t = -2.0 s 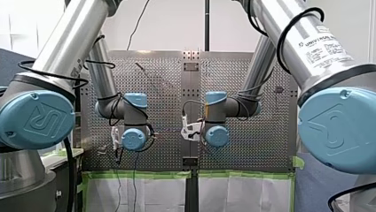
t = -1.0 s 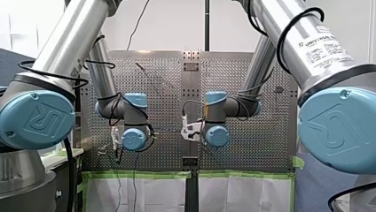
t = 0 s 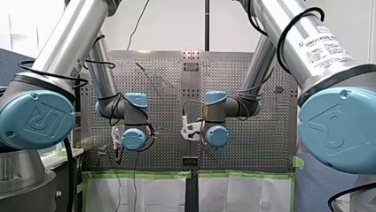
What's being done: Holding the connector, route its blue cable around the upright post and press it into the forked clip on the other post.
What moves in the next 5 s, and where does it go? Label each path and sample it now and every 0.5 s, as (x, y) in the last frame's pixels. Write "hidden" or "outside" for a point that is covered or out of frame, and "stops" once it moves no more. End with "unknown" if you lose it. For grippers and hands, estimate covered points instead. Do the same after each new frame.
blue cable with connector: (137, 157) (139, 160) (143, 162) (143, 158) (142, 148) (140, 138) (139, 130) (136, 124) (134, 121) stops
robot's left gripper: (148, 129) (152, 134) (159, 136) (155, 130) (155, 116) (149, 102) (145, 81) (133, 60) (123, 51) (123, 58) (120, 64)
robot's right gripper: (202, 125) (197, 132) (202, 153) (202, 138) (197, 116) (195, 94) (194, 79) (190, 76) (186, 68) (185, 57) (185, 62)

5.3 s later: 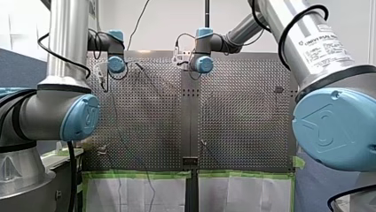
blue cable with connector: (133, 123) (133, 125) (133, 129) (135, 133) (137, 135) (140, 136) (144, 135) (147, 135) (149, 135) (152, 134) (153, 133)
robot's left gripper: (119, 67) (124, 73) (127, 84) (129, 87) stops
robot's right gripper: (184, 61) (184, 62) (184, 74) (184, 92) (185, 103) (190, 113) (196, 137) (203, 155) (214, 170) (223, 185) (225, 179)

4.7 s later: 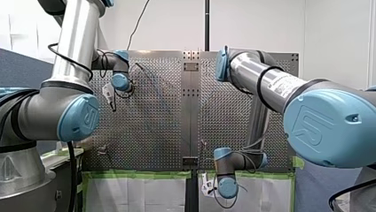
robot's right gripper: (225, 185) (224, 173) (226, 166) (225, 159) (229, 148) (228, 149) (227, 149) stops

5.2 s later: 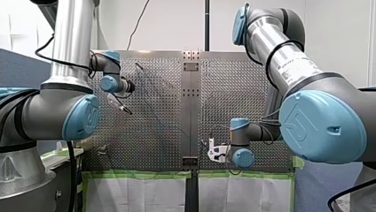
blue cable with connector: (152, 133) (148, 137) (145, 141) (143, 141) (143, 138) (144, 133) (144, 128) (145, 124) (146, 120) (147, 117) (149, 120)
robot's left gripper: (132, 88) (125, 86) (123, 87) (122, 85) (117, 75) (113, 66) (117, 62) (122, 52) (125, 49) (128, 46) (128, 52)
robot's right gripper: (225, 149) (225, 149) (225, 149) (225, 149) (225, 149) (227, 147) (233, 148) stops

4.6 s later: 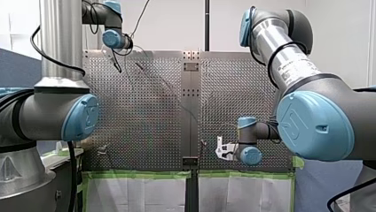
blue cable with connector: (147, 117) (149, 121) (150, 128) stops
robot's left gripper: (128, 44) (127, 53) (128, 64) (130, 73) (130, 73) (130, 81) (128, 86) (122, 74) (121, 46) (129, 37) (130, 48)

